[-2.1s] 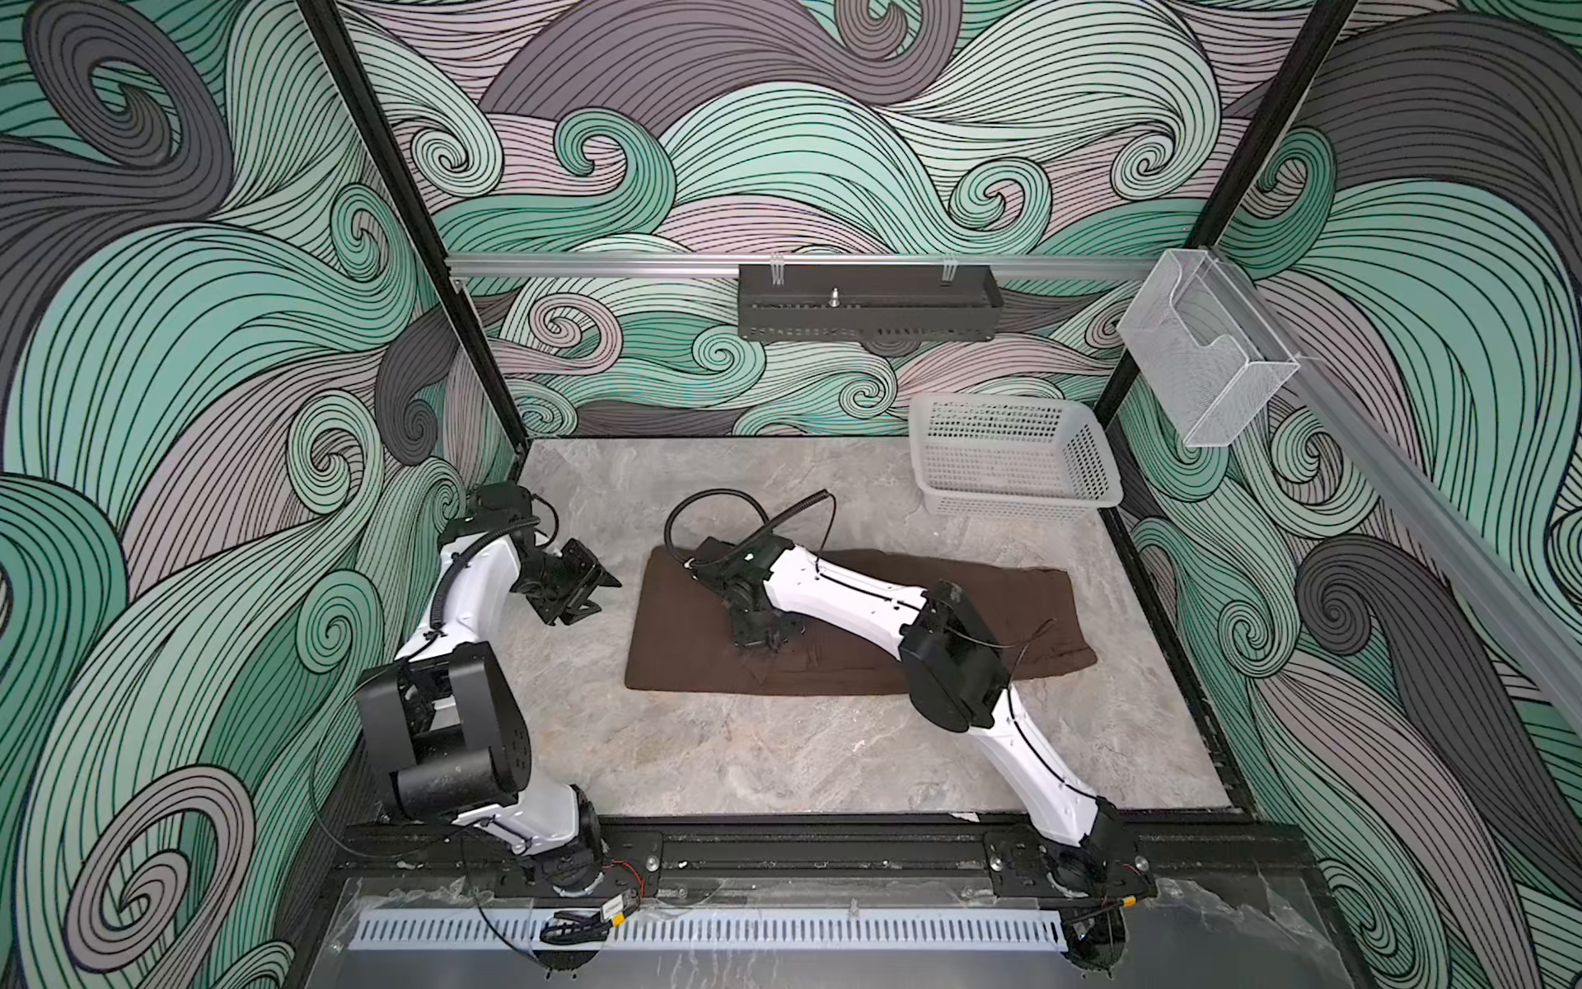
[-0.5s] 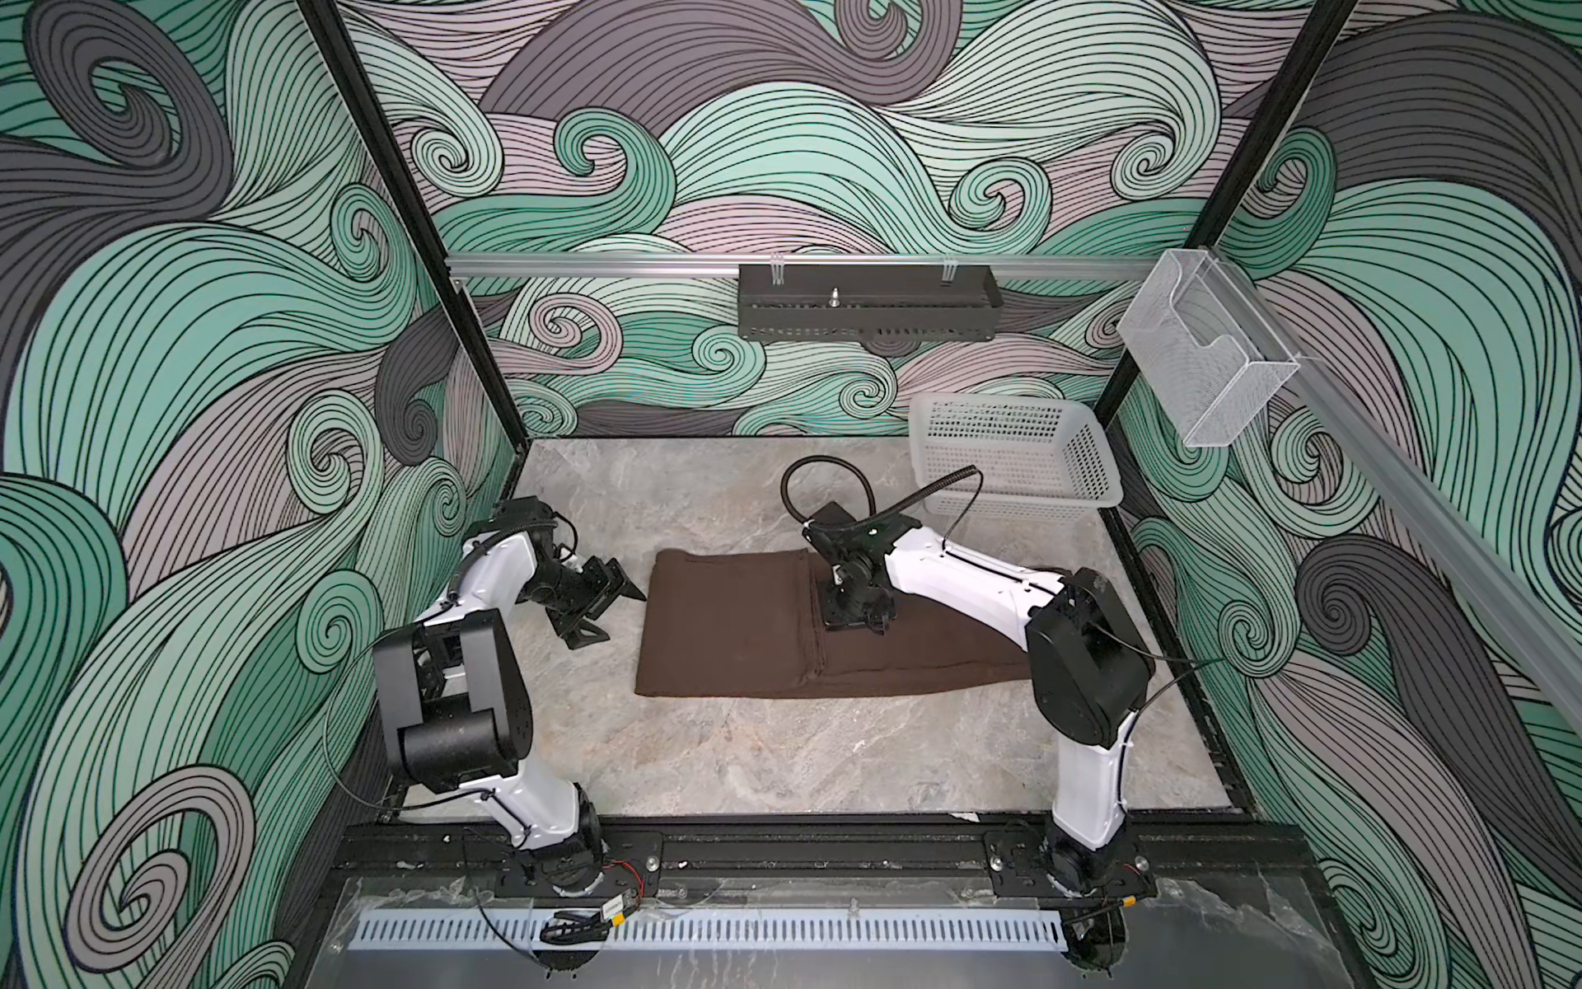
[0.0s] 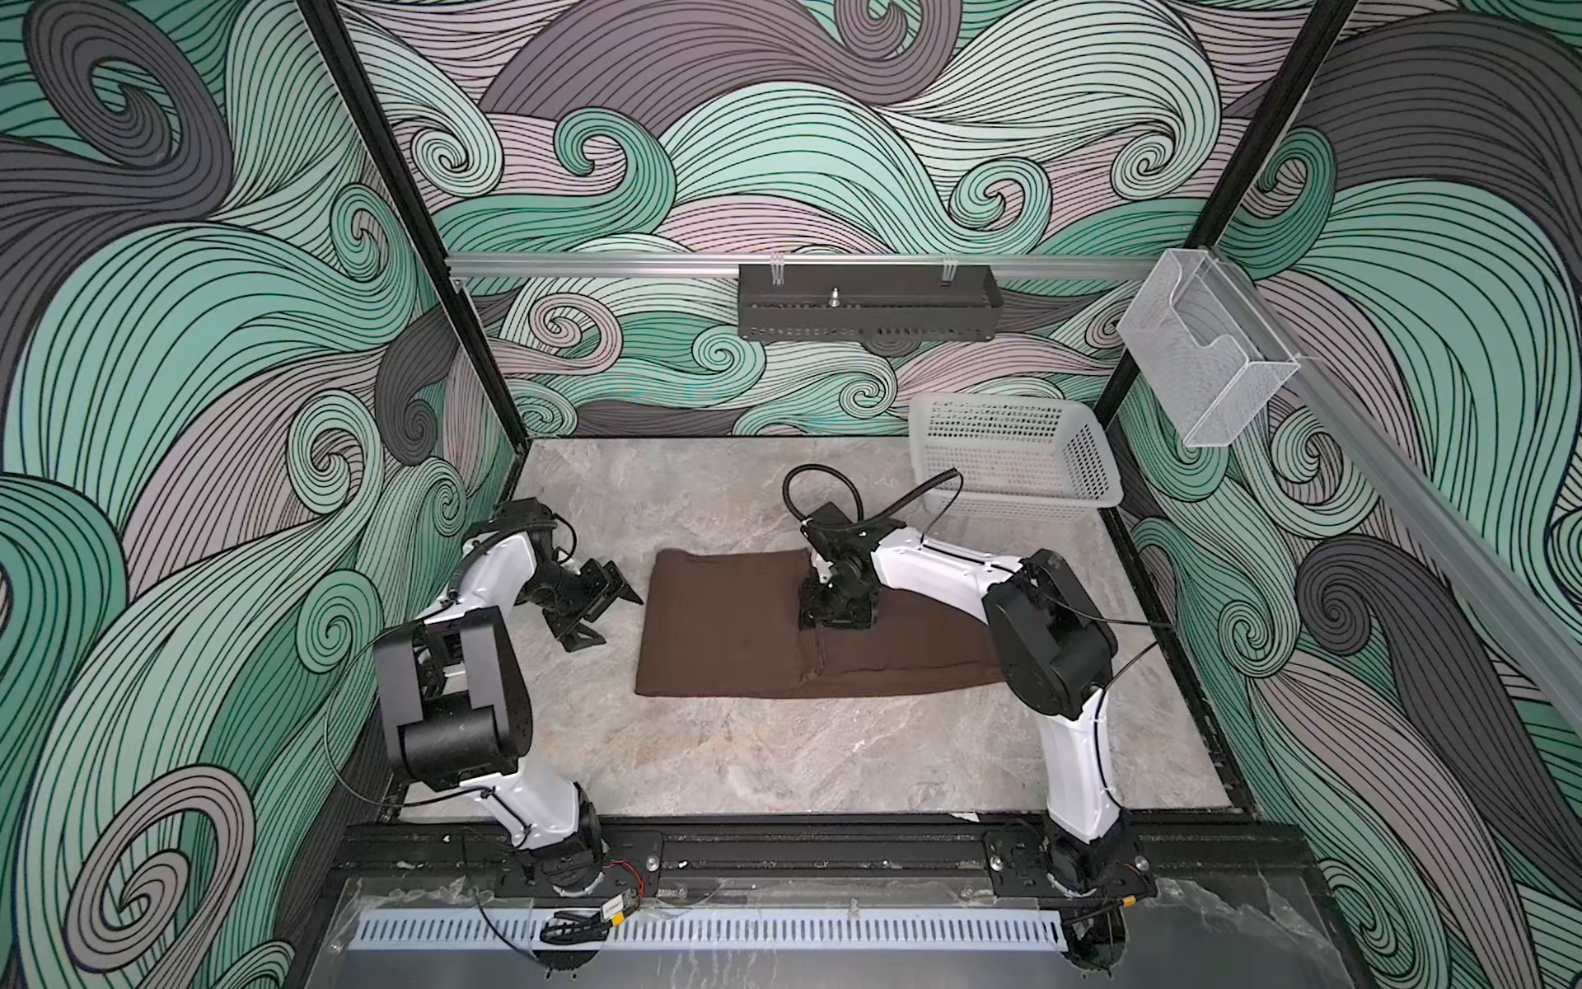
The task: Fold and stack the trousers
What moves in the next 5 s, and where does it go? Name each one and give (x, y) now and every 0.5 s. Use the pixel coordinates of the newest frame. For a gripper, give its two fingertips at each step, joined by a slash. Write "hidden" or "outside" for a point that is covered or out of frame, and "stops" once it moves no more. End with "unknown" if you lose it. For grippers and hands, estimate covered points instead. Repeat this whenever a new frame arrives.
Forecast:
brown trousers: (853, 623) (853, 623) (860, 623) (871, 623) (875, 623) (875, 623) (875, 623) (868, 622) (794, 616) (728, 613) (749, 612)
robot's left gripper: (607, 639)/(642, 601) (606, 639)/(642, 601) (605, 636)/(640, 599) (605, 637)/(641, 600) (638, 647)/(677, 615) (661, 651)/(693, 626) (681, 638)/(704, 618) (694, 631)/(696, 630) (615, 604)/(617, 603) (549, 597)/(551, 595) (640, 587)/(642, 586)
robot's right gripper: (800, 627)/(830, 628) (805, 621)/(806, 621) (819, 590)/(820, 590) (871, 618)/(872, 618) (865, 614)/(892, 617) (870, 612)/(897, 616) (872, 618)/(899, 621) (877, 612)/(905, 615) (902, 605)/(931, 611) (926, 609)/(952, 617) (920, 617)/(935, 624)

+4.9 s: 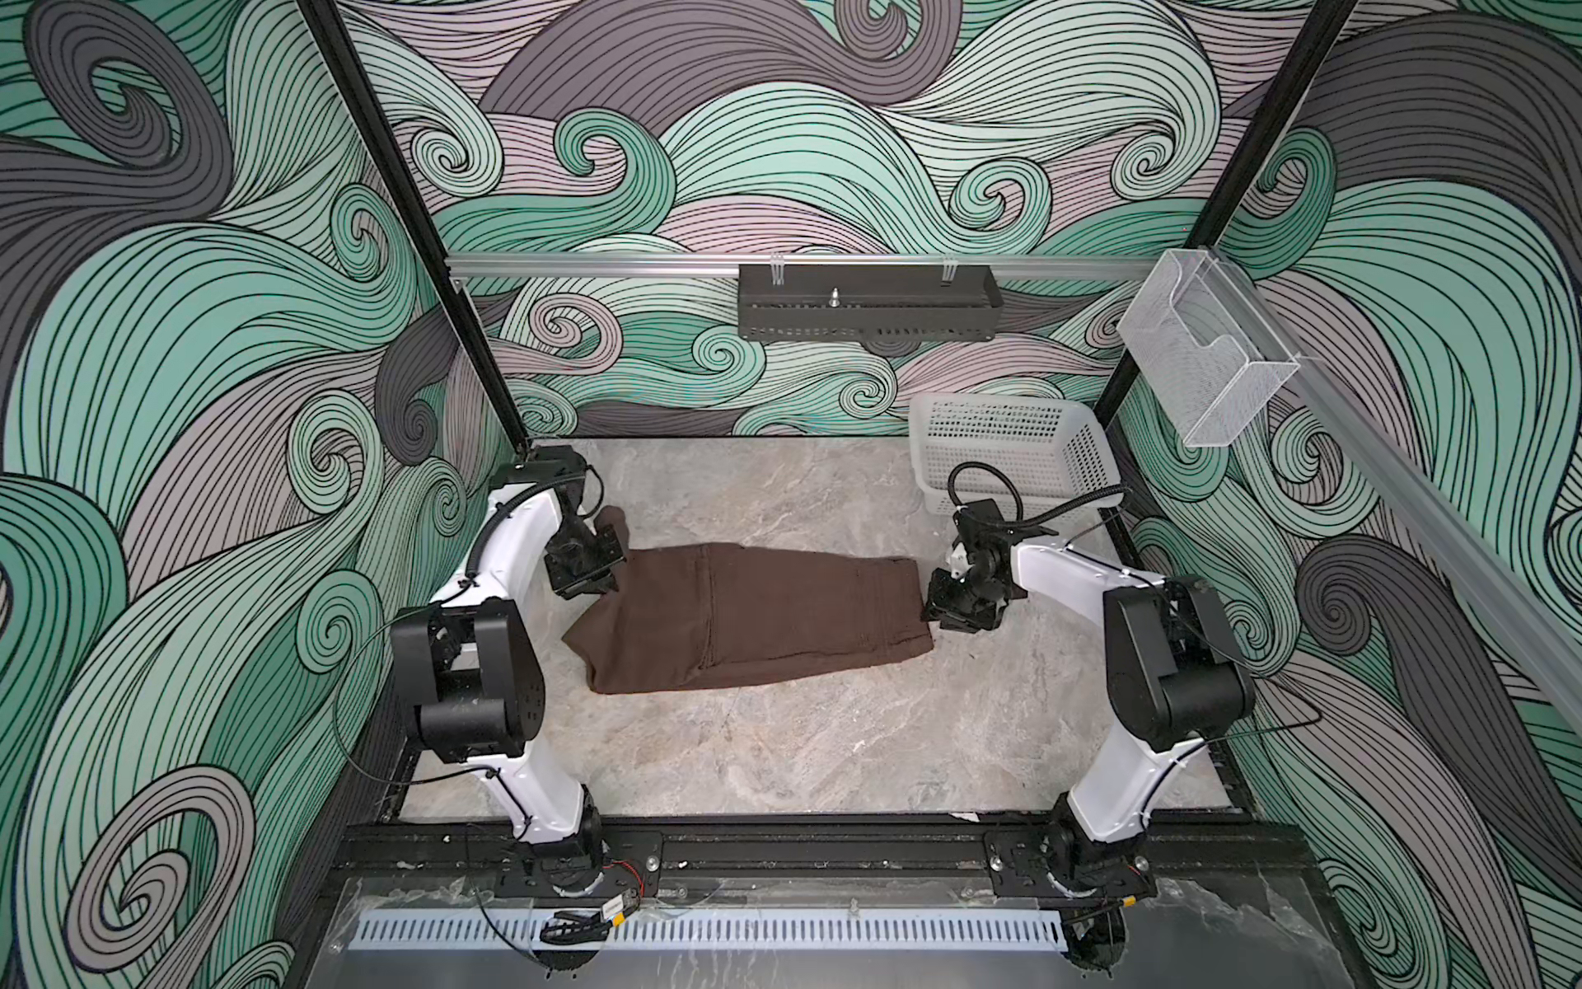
brown trousers: (742, 613) (779, 608) (794, 610) (802, 609) (803, 607) (803, 606) (803, 606) (803, 606) (807, 604) (771, 607) (744, 606)
robot's left gripper: (614, 590)/(616, 589) (748, 577)/(750, 576) (825, 576)/(827, 576) (855, 578)/(857, 578) (874, 579)/(876, 578) (879, 580)/(881, 580) (878, 581)/(902, 572) (820, 568)/(847, 554) (744, 620)/(773, 606) (704, 638)/(737, 625) (633, 596)/(677, 582)
robot's right gripper: (921, 617)/(939, 624) (910, 612)/(918, 617) (902, 611)/(909, 616) (896, 613)/(902, 617) (891, 615)/(897, 619) (891, 615)/(897, 619) (901, 608)/(914, 615) (883, 569)/(895, 573) (895, 615)/(908, 619) (864, 623)/(877, 627) (824, 595)/(843, 599)

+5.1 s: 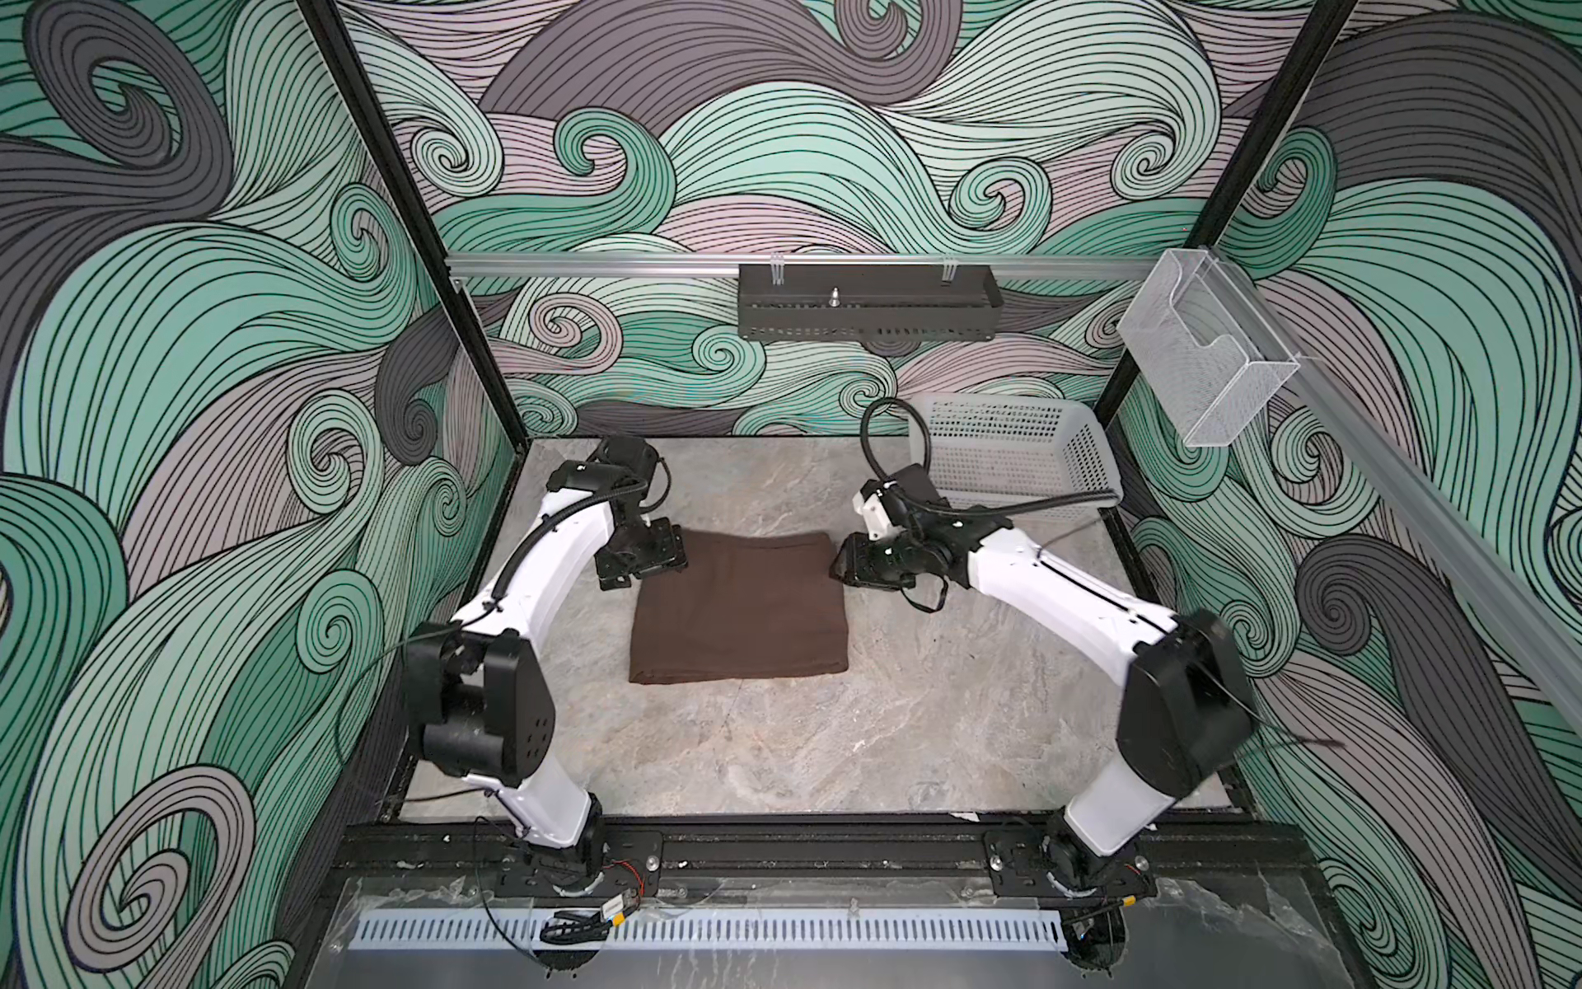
brown trousers: (739, 606) (739, 608) (737, 608) (701, 576) (649, 530) (618, 500) (616, 498) (615, 497) (612, 487) stops
robot's left gripper: (634, 583)/(682, 569) (694, 630)/(755, 620) (707, 643)/(764, 634) (672, 614)/(726, 599) (605, 563)/(658, 551) (578, 518)/(629, 511) (562, 489)/(615, 473) (568, 576)/(608, 547) (568, 565)/(607, 537) (555, 546)/(595, 516) (516, 525)/(568, 492)
robot's right gripper: (829, 573)/(849, 576) (852, 633)/(873, 623) (843, 656)/(863, 639) (841, 650)/(861, 632) (833, 648)/(853, 630) (817, 650)/(835, 631) (809, 644)/(828, 625) (809, 644)/(828, 624) (807, 650)/(825, 630) (810, 650)/(828, 630) (861, 604)/(886, 587)

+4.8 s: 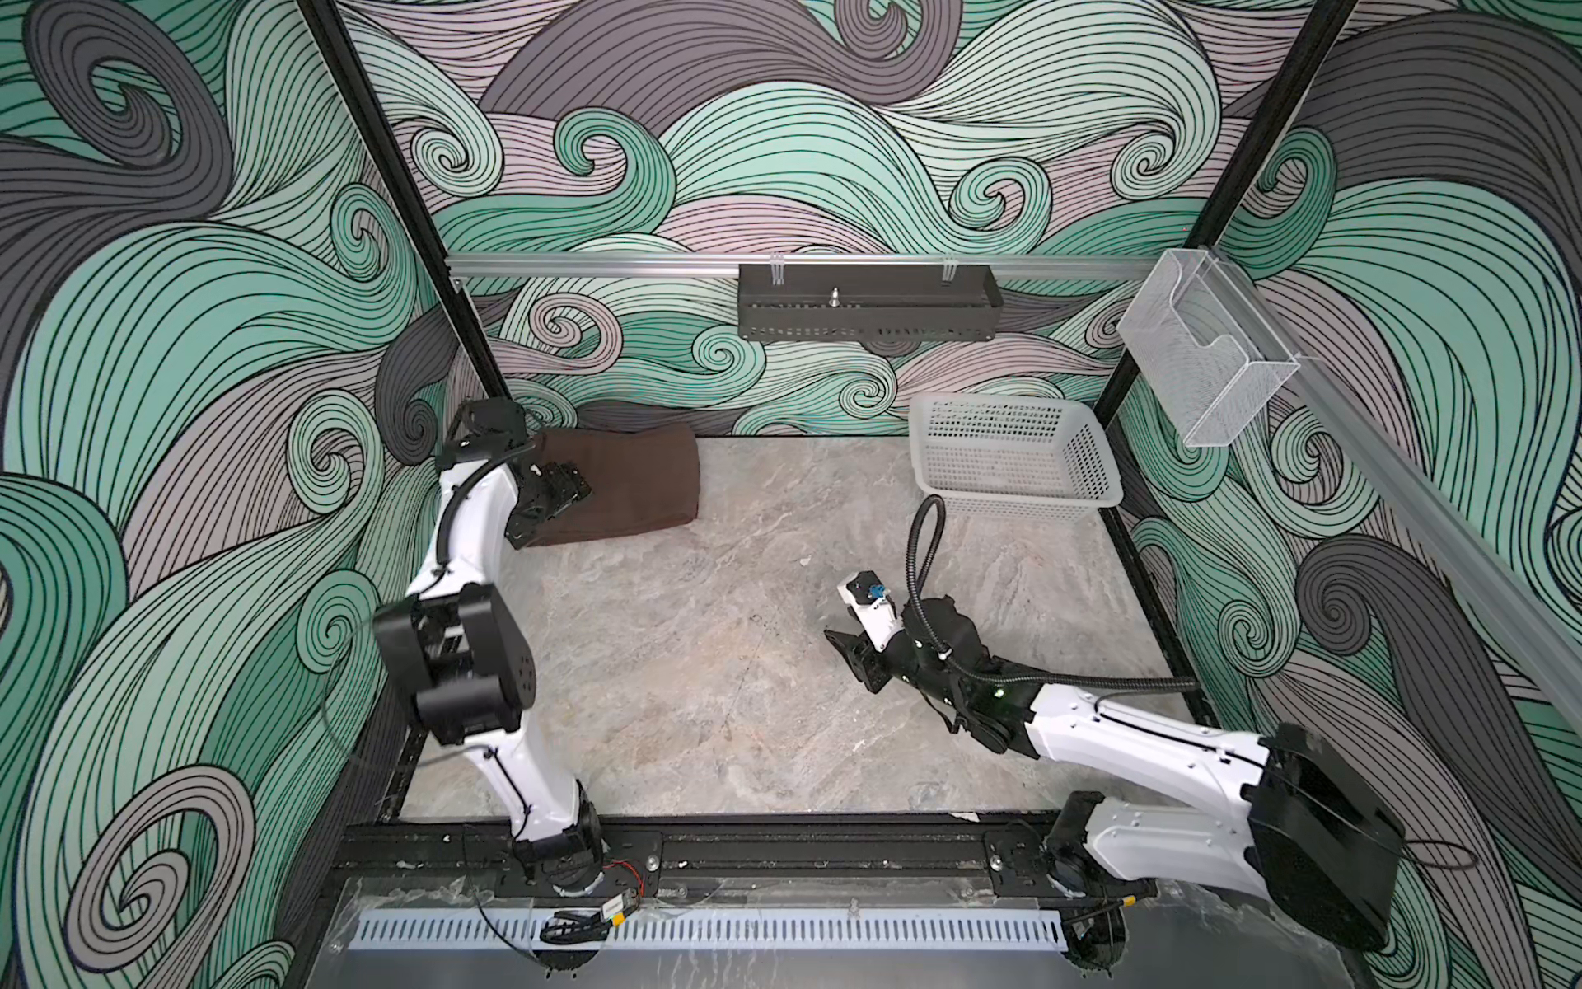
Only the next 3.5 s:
robot's left gripper: (539, 532)/(585, 498) (514, 574)/(571, 540) (525, 604)/(575, 565) (523, 606)/(576, 573) (546, 587)/(603, 567) (560, 580)/(617, 566) stops
robot's right gripper: (826, 633)/(847, 613) (936, 579)/(971, 571) (1005, 567)/(1071, 575) (1000, 575)/(1060, 584) (992, 563)/(1050, 569) stops

